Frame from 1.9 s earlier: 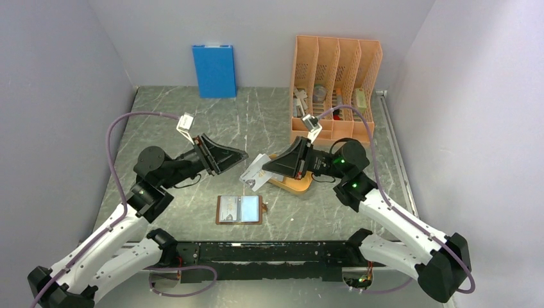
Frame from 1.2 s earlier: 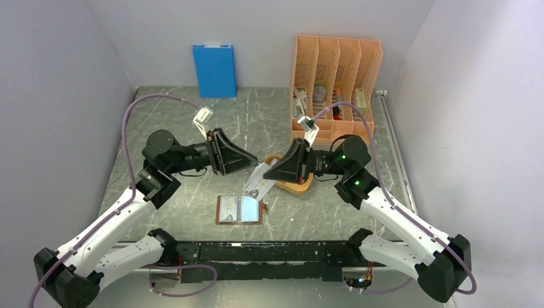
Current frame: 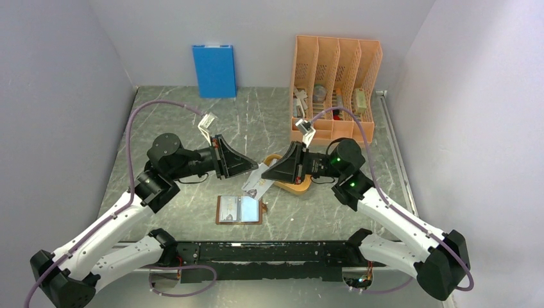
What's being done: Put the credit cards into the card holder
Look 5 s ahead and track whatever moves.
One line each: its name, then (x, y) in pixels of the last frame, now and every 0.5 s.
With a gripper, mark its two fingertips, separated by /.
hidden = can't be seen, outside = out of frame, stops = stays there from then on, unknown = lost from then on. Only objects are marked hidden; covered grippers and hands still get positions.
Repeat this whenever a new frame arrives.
silver credit card with gold lettering: (256, 178) (252, 177) (252, 177) (254, 177) (258, 178) (263, 202) (266, 215) (267, 217) (267, 219) (265, 222) (264, 224)
grey credit card with black stripe: (258, 180) (269, 235) (272, 248) stops
grey credit card with black stripe: (260, 183) (275, 231) (281, 242) stops
robot's left gripper: (256, 163)/(256, 164) (252, 157)/(252, 158) (250, 157)/(250, 157) (249, 159)/(249, 159) (229, 163)/(239, 161) (224, 196)/(240, 195) (237, 200)/(251, 202) (240, 202)/(253, 204) (244, 202)/(244, 202) stops
robot's right gripper: (262, 174)/(262, 174) (263, 175)/(263, 175) (262, 173)/(262, 171) (256, 171)/(256, 171) (259, 172)/(259, 172) (261, 206)/(261, 206) (271, 215)/(271, 215) (268, 213)/(269, 213) (268, 215)/(268, 215) (268, 220)/(268, 220) (264, 220)/(264, 220)

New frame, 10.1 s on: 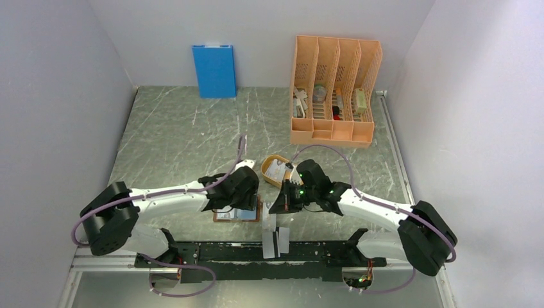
silver credit card with gold lettering: (269, 215) (272, 217) (264, 220) (255, 221) (250, 219) (245, 216) (239, 213) stops
robot's left gripper: (242, 201)/(255, 204) (244, 204)/(253, 207) (246, 204)/(246, 204) (244, 205)/(245, 205) (241, 205)/(242, 206) (238, 205)/(240, 205) (232, 200)/(242, 201) (220, 200)/(229, 201) (215, 197)/(223, 197) (205, 207)/(213, 205) (209, 210)/(215, 208)
robot's right gripper: (270, 211)/(270, 211) (273, 213)/(273, 213) (266, 218)/(266, 218) (253, 216)/(254, 216) (253, 216)/(253, 216) (250, 214)/(250, 214) (240, 210)/(240, 210) (235, 208)/(235, 208) (245, 208)/(245, 208) (243, 210)/(243, 210) (239, 208)/(239, 208)

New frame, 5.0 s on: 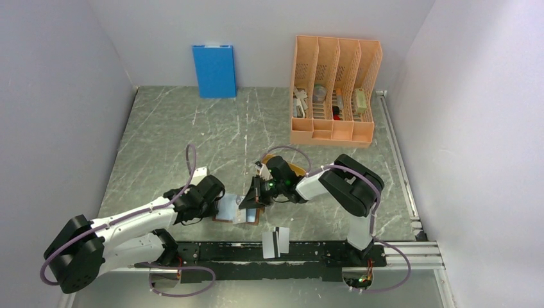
robot's left gripper: (209, 210)/(215, 208) (209, 210)/(215, 208) (210, 210)/(215, 208) (210, 210)/(216, 209) (211, 210)/(216, 209) (213, 210)/(217, 209) (213, 210)/(217, 209) (213, 210)/(218, 209) (214, 211)/(219, 210) (218, 211)/(221, 210) (221, 212)/(223, 212)
robot's right gripper: (240, 208)/(240, 208) (239, 205)/(239, 205) (240, 204)/(240, 204) (244, 204)/(244, 204) (242, 203)/(242, 203) (240, 202)/(240, 202) (236, 204)/(236, 204) (235, 205)/(238, 207) (240, 205)/(248, 208) (245, 205)/(253, 207) (235, 204)/(244, 205)

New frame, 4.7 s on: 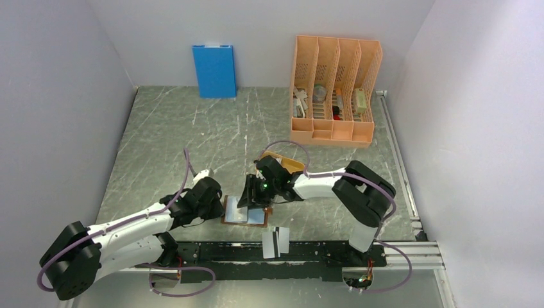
silver credit card with gold lettering: (239, 209) (238, 208) (236, 208) (236, 208) (236, 208) (236, 209) (236, 209) (235, 210) (230, 211) (224, 213) hidden
brown leather card holder: (246, 211) (246, 208) (246, 208) (246, 208) (246, 208) (246, 208) (246, 208) (244, 209) (235, 210) (227, 212) (230, 213)
robot's left gripper: (222, 211)/(224, 211) (219, 212)/(221, 211) (214, 212)/(217, 211) (212, 211)/(216, 210) (212, 212)/(216, 211) (212, 212)/(216, 211) (212, 212)/(216, 211) (212, 212)/(216, 211) (214, 212)/(217, 211) (206, 205)/(209, 204) (198, 205)/(201, 203)
robot's right gripper: (238, 206)/(246, 208) (238, 202)/(249, 202) (254, 193)/(266, 192) (264, 204)/(277, 202) (265, 202)/(278, 200) (266, 208)/(279, 204) (268, 201)/(279, 198) (271, 195)/(271, 195) (246, 196)/(246, 196) (228, 199)/(228, 199) (213, 205)/(213, 205)

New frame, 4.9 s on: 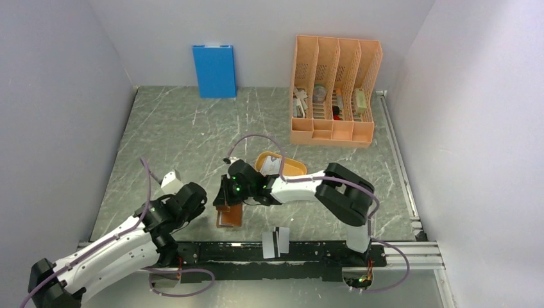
brown leather card holder: (230, 214) (232, 211) (234, 209) (233, 209) (232, 211) (231, 209) (231, 206) (232, 204) (233, 203) (233, 201) (232, 196)
robot's left gripper: (199, 206)/(201, 204) (193, 205)/(199, 201) (195, 204)/(202, 200) (204, 212)/(210, 209) (212, 215)/(219, 212) (212, 214)/(221, 211) (220, 208)/(224, 206) (222, 206)/(222, 206) stops
robot's right gripper: (215, 204)/(215, 204) (202, 204)/(221, 199) (224, 176)/(243, 172) (243, 215)/(258, 212) (232, 205)/(247, 201) (229, 204)/(244, 198) (235, 206)/(252, 199) (238, 208)/(255, 208) (231, 208)/(243, 213) (229, 208)/(237, 211) (230, 208)/(232, 209)

